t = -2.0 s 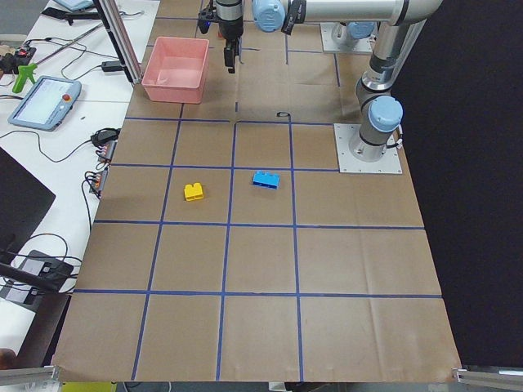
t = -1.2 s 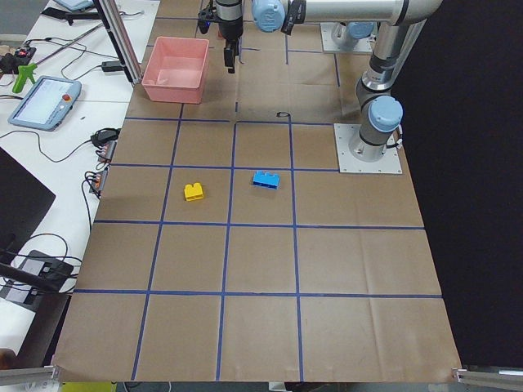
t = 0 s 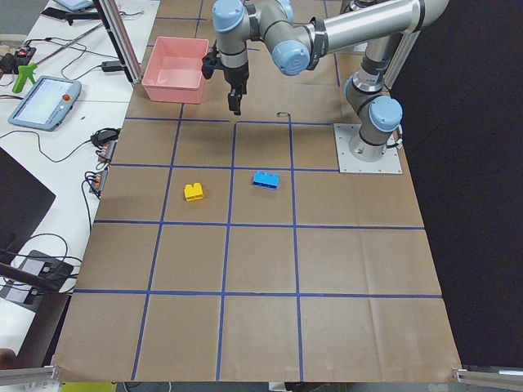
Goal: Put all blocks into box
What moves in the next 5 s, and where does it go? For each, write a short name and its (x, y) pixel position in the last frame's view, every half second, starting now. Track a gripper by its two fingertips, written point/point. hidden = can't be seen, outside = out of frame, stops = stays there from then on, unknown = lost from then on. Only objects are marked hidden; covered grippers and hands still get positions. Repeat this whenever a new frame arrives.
blue block: (266, 180) (266, 180) (266, 180) (266, 180) (266, 180) (266, 180) (266, 180) (266, 180) (267, 180) (267, 180) (256, 175)
robot's left gripper: (238, 113)/(243, 94) (248, 149)/(256, 129) (252, 168)/(261, 147) (254, 177)/(261, 158) (252, 182)/(258, 163) (253, 185)/(259, 166) (257, 185)/(263, 166) (259, 184)/(265, 167) (260, 184)/(265, 170) (261, 185)/(265, 173) (249, 181)/(254, 169)
robot's right gripper: (248, 1)/outside (248, 1)/outside outside outside outside outside (266, 6)/outside (260, 9)/(262, 1) (258, 13)/(260, 5) (260, 16)/(262, 8) (262, 17)/(264, 9)

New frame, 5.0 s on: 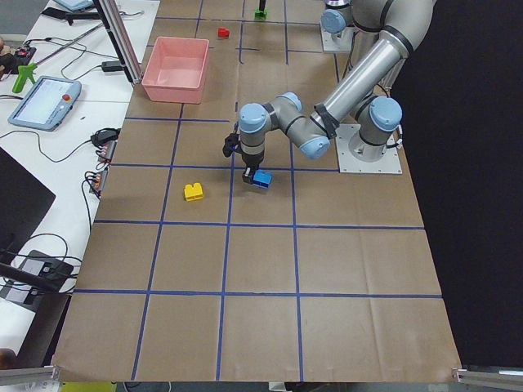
blue block: (258, 178) (230, 144) (202, 111) (174, 77) (177, 69) (180, 67) (179, 77) (177, 85) hidden hidden (177, 85)
green block: (260, 14) hidden hidden hidden hidden hidden hidden hidden hidden hidden (184, 78)
robot's left gripper: (251, 183)/(256, 170) (227, 161)/(233, 147) (196, 122)/(201, 109) (167, 83)/(170, 71) (172, 73)/(173, 62) (176, 71)/(176, 59) (171, 64)/(172, 48) (165, 73)/(167, 55) (167, 121)/(168, 101) (173, 161)/(172, 140) (178, 188)/(176, 168)
robot's right gripper: (262, 17)/(264, 9) (262, 17)/(264, 11) (259, 12)/(261, 7) outside outside outside outside (201, 15)/(196, 10) (184, 41)/(179, 36) (184, 46)/(175, 39) (185, 28)/(179, 19)

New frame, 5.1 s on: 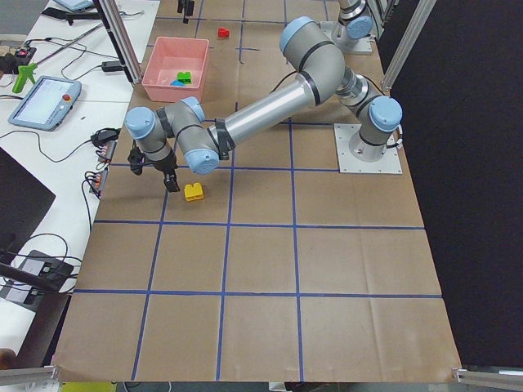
yellow block: (194, 192) (194, 192) (194, 192) (194, 192) (190, 184) (185, 169) (180, 132) (176, 95) (172, 64) (173, 70) (175, 75)
robot's left gripper: (179, 191)/(177, 171) (186, 199)/(184, 180) (195, 203)/(192, 184) (197, 201)/(194, 184) (196, 197)/(194, 184) (187, 172)/(186, 159) (166, 111)/(169, 100) (165, 72)/(167, 62) (174, 69)/(175, 58) (173, 66)/(174, 49) (173, 75)/(175, 57)
robot's right gripper: (188, 22)/(184, 12) (209, 19)/(208, 8) (221, 30)/(223, 19) (223, 34)/(225, 24) (226, 38)/(228, 30) (225, 36)/(226, 32) (211, 17)/(211, 13) (195, 4)/outside (195, 9)/(194, 4) (196, 11)/(194, 6) (192, 26)/(191, 22)

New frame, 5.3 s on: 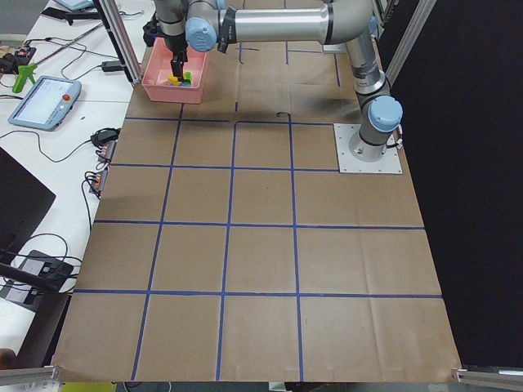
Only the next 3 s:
robot's left gripper: (184, 81)/(188, 63) (220, 78)/(222, 61) (234, 69)/(236, 52) (236, 70)/(238, 53) stops
robot's right gripper: (185, 41)/(184, 37) (173, 50)/(172, 45) (175, 49)/(173, 40) (180, 38)/(179, 28) outside outside outside

